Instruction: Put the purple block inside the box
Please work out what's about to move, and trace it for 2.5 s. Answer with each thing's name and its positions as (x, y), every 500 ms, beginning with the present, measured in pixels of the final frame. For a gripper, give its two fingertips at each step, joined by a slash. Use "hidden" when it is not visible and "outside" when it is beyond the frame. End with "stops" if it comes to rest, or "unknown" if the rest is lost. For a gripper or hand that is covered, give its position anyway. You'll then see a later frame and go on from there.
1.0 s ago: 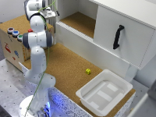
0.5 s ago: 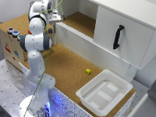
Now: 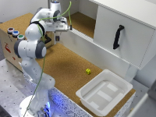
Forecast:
purple block: (58, 38) (65, 48) (77, 59) (90, 70) (101, 77) (106, 82)
gripper: (60, 35)/(57, 35) (68, 45)/(65, 44) (80, 57)/(77, 56) (94, 66)/(91, 66) (105, 74)/(102, 73) (110, 81)/(107, 80)

